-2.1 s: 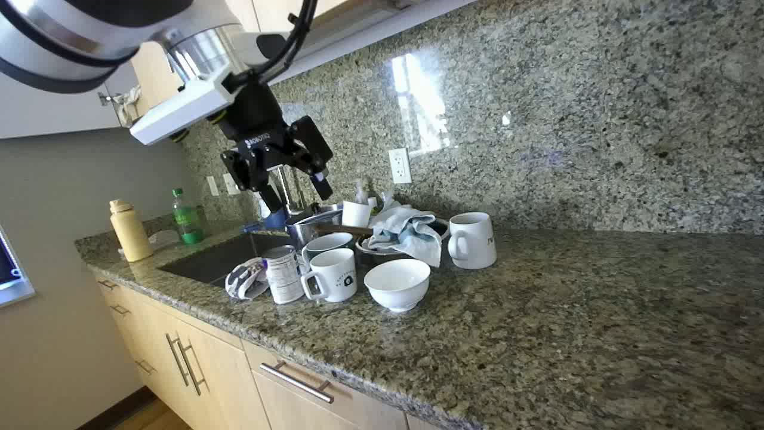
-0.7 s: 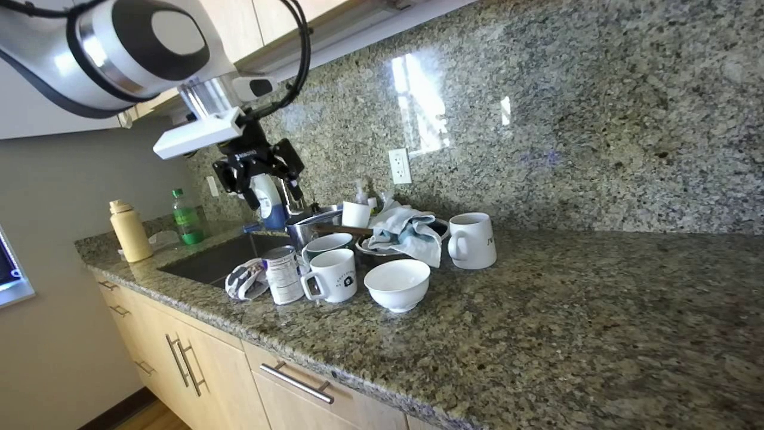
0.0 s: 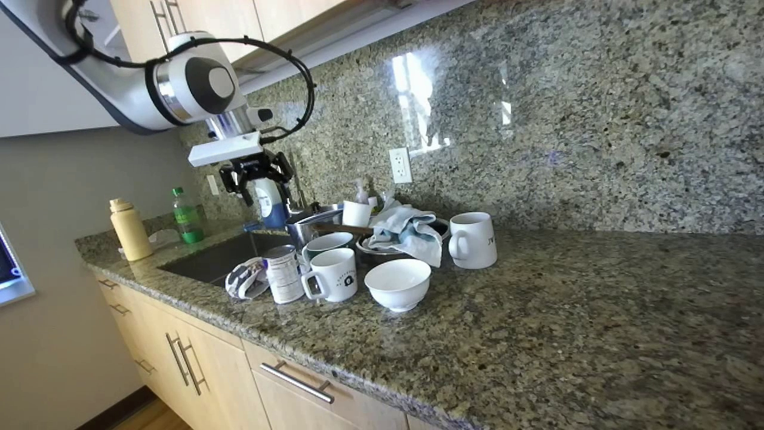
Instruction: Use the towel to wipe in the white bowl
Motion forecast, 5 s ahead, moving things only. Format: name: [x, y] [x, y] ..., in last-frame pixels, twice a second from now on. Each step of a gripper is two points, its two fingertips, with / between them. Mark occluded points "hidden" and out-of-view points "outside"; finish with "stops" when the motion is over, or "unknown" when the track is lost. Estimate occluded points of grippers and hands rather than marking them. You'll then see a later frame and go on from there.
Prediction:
white and brown patterned towel: [247, 279] [247, 279] [247, 279] [247, 279] [247, 279] [247, 279] [247, 280] [249, 281] [252, 279] [262, 262] [278, 233]
gripper: [287, 196]/[253, 204] [286, 210]/[253, 216] [286, 223]/[253, 229] [276, 235]/[243, 239] [270, 250]/[236, 253] [264, 266]/[230, 270] [261, 273]/[226, 276] [260, 279]/[238, 280] [259, 276]/[253, 276] [263, 254]/[258, 255] [277, 216]/[272, 217]

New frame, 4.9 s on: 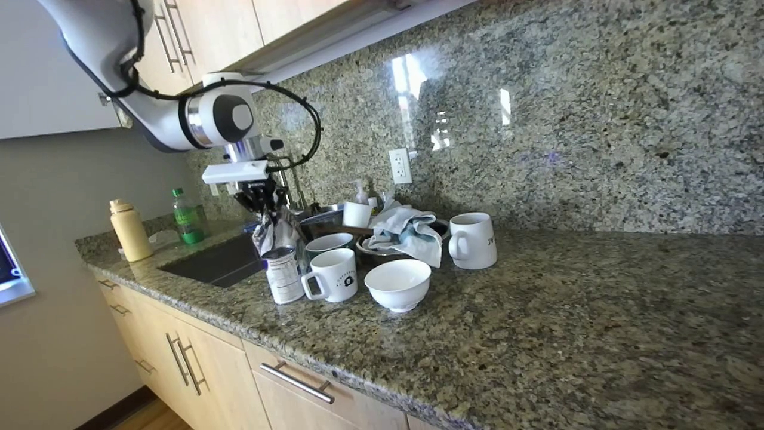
white and brown patterned towel: [276, 237] [295, 211] [312, 193] [331, 192] [347, 191] [350, 193] [361, 203] [372, 222] [372, 246] [375, 261] [382, 257]
gripper: [275, 222]/[270, 222] [293, 182]/[288, 182] [311, 164]/[306, 164] [324, 157]/[320, 157] [336, 158]/[332, 157] [336, 158]/[332, 158] [353, 167]/[349, 166] [367, 193]/[363, 192] [364, 231]/[360, 230] [362, 250]/[359, 248] [375, 240]/[372, 237]

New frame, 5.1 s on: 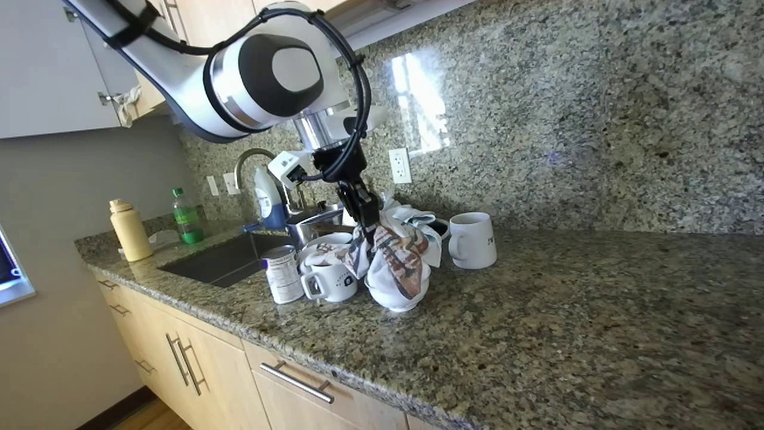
gripper: [375, 240]/[372, 237] [382, 250]/[379, 247] [387, 271]/[384, 268] [393, 286]/[390, 284] [405, 285]/[402, 283] [400, 285]/[397, 282] [394, 293]/[391, 291] [398, 290]/[396, 288] [388, 288]/[385, 286] [392, 295]/[389, 293] [395, 289]/[394, 288]

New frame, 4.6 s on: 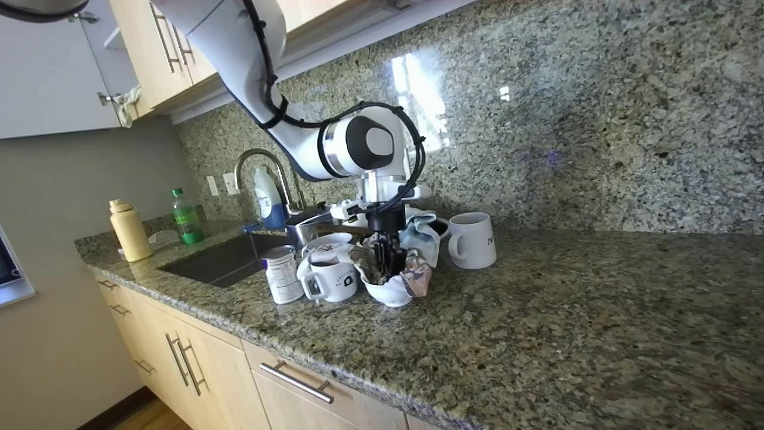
white and brown patterned towel: [384, 265] [384, 262] [388, 263] [389, 262] [390, 260] [393, 249] [393, 235] [391, 236] [370, 228] [343, 228] [316, 227]
gripper: [394, 295]/[391, 293] [396, 289]/[395, 288] [400, 291]/[397, 289] [401, 290]/[398, 289] [398, 274]/[395, 272] [392, 239]/[389, 238] [385, 213]/[382, 212] [386, 218]/[383, 218] [362, 207]/[359, 206] [322, 199]/[320, 199] [297, 199]/[295, 199]

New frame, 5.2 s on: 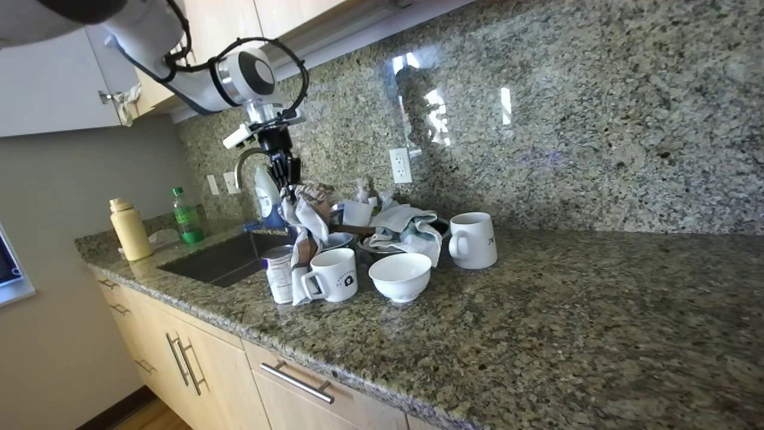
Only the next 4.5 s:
white and brown patterned towel: [306, 227] [294, 228] [283, 229] [275, 230] [277, 234] [283, 237] [288, 237] stops
gripper: [295, 200]/[292, 200] [297, 207]/[294, 208] [286, 211]/[282, 211] [276, 219]/[272, 219] [274, 233]/[270, 233] [278, 237]/[272, 237] [286, 237]/[266, 238] [287, 230]/[262, 231] [288, 215]/[264, 217] [300, 194]/[277, 199]

